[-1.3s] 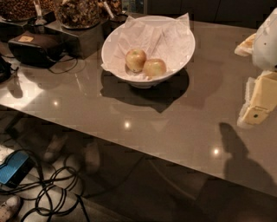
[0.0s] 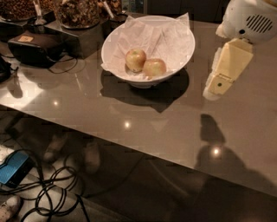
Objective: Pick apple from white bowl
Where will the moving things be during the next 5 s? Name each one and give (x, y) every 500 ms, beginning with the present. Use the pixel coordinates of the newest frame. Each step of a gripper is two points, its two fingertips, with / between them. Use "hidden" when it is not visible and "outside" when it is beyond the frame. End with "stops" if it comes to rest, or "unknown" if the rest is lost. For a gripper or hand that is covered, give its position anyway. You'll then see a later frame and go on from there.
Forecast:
robot gripper with yellow fingers: (210, 97)/(218, 33) (181, 86)/(191, 30) (169, 81)/(181, 28) (166, 76)/(180, 28) (160, 67)/(181, 29) (154, 59)/(182, 30) (154, 56)/(180, 36) (152, 57)/(180, 37) (150, 58)/(176, 39) (148, 60)/(172, 41) (145, 62)/(168, 44)

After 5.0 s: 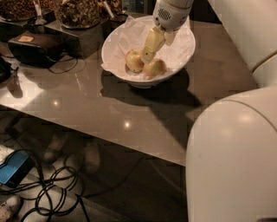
robot gripper with yellow fingers: (145, 62)/(168, 44) (145, 64)/(168, 47) (146, 67)/(168, 50) (147, 70)/(168, 53) (148, 73)/(168, 57) (150, 74)/(169, 59) (149, 75)/(168, 60) (147, 78)/(167, 65) (147, 80)/(165, 68) (146, 80)/(162, 70) (147, 78)/(158, 66)

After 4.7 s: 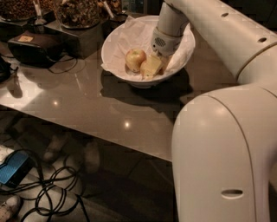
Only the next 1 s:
yellow-red apple: (152, 69) (153, 66) (157, 62)
robot gripper with yellow fingers: (146, 80)/(160, 69) (149, 78)/(159, 65) (154, 76)/(162, 61)

